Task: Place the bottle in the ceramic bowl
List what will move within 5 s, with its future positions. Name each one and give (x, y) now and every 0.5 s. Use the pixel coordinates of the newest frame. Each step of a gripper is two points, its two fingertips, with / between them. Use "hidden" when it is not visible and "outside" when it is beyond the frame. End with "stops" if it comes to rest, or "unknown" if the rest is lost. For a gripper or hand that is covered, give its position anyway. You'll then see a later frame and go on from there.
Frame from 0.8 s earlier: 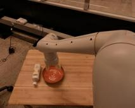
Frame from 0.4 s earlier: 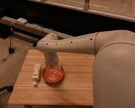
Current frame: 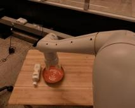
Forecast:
robot's right gripper: (47, 71)/(60, 69) (47, 71)/(60, 69) (47, 71)/(60, 69) (47, 71)/(60, 69) (46, 70)/(59, 69) (32, 68)/(45, 65) (25, 68)/(38, 65) (27, 68)/(39, 65) (29, 69)/(40, 65) (31, 71)/(42, 67) (32, 72)/(43, 68)

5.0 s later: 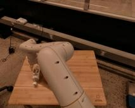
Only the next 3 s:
small white bottle: (36, 74) (36, 75) (38, 72) (40, 68) (43, 67) (48, 67) (53, 67)
robot's right gripper: (32, 72)/(43, 68) (32, 73)/(40, 70) (34, 69)/(35, 69) (37, 64)/(38, 64) (43, 63)/(46, 62) (42, 64)/(53, 62) (47, 63)/(59, 62)

